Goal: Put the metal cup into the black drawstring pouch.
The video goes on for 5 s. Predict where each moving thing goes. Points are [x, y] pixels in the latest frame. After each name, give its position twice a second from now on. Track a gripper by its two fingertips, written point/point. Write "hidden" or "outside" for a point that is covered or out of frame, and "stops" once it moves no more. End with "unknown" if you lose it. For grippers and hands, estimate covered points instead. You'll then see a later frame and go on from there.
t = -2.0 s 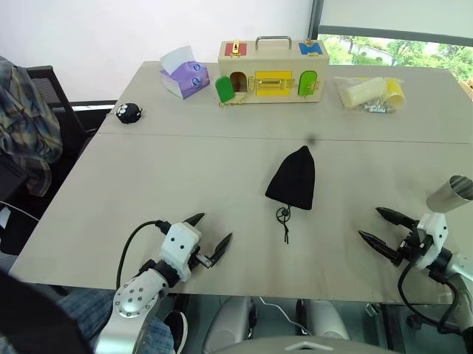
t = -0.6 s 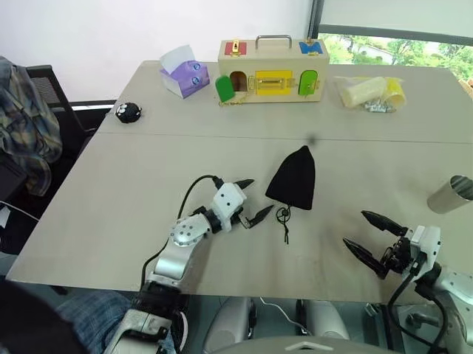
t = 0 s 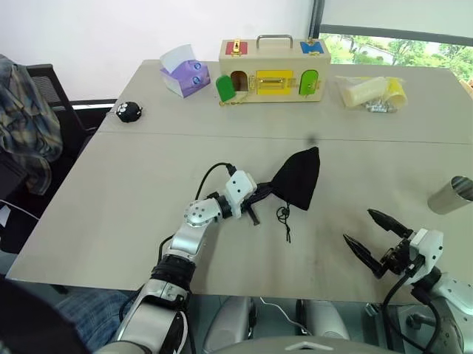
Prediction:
black drawstring pouch: [297, 179] [296, 164] [279, 155] [279, 147] [294, 135] [305, 133] [318, 110] [298, 88] [290, 122] [292, 111] [299, 102]
metal cup: [451, 194] [449, 192] [447, 190] [449, 190] [427, 179] [375, 151] [292, 144] [309, 123] [325, 104] [309, 131] [321, 120]
left gripper: [272, 184]/[273, 187] [274, 158]/[274, 161] [263, 142]/[262, 145] [265, 130]/[264, 134] [277, 117]/[275, 121] [287, 114]/[285, 119] [299, 100]/[299, 104] [298, 105]/[296, 110] [297, 111]/[296, 116] [303, 114]/[302, 118] [306, 117]/[305, 122]
right gripper: [343, 234]/[367, 209] [366, 208]/[394, 183] [402, 177]/[435, 152] [416, 190]/[444, 168] [411, 187]/[434, 173] [369, 157]/[387, 153] [284, 148]/[303, 145] [297, 122]/[311, 124] [313, 105]/[327, 110] [297, 128]/[309, 127] [315, 111]/[324, 111]

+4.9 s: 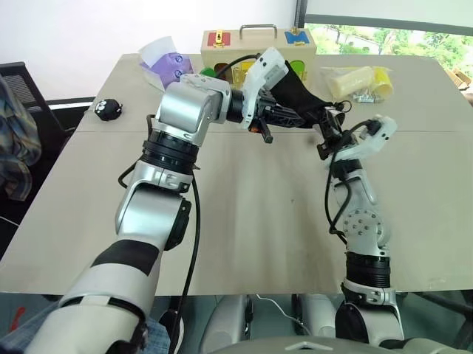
black drawstring pouch: [299, 100] [299, 110] [288, 118] [288, 135] [290, 139] [307, 136] [308, 138] [303, 138] [314, 133] [316, 134] [304, 137]
metal cup: [322, 120] [316, 119] [299, 131] [298, 142] [300, 144] [311, 140] [312, 141] hidden hidden hidden hidden
left gripper: [307, 118]/[305, 122] [304, 114]/[302, 118] [305, 113]/[304, 117] [306, 121]/[305, 126] [306, 117]/[305, 120] [307, 116]/[307, 119] [308, 118]/[307, 122] [308, 119]/[307, 123] [309, 112]/[314, 119] [310, 94]/[323, 106] [310, 85]/[324, 97]
right gripper: [318, 111]/[326, 110] [306, 114]/[314, 114] [282, 137]/[293, 133] [287, 146]/[294, 141] [294, 160]/[305, 136] [319, 158]/[336, 140] [316, 156]/[333, 145] [332, 136]/[340, 130] [341, 74]/[346, 68] [334, 26]/[340, 19] [326, 34]/[331, 27]

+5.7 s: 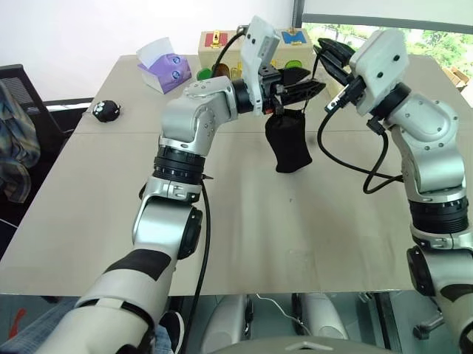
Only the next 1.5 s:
black drawstring pouch: [288, 140] [288, 140] [305, 130] [300, 137]
left gripper: [311, 72]/[326, 85] [321, 74]/[326, 80] [313, 94]/[317, 98] [295, 100]/[306, 111]
right gripper: [313, 46]/[319, 39] [313, 45]/[317, 38] [358, 0]/[363, 0] [334, 58]/[351, 41]

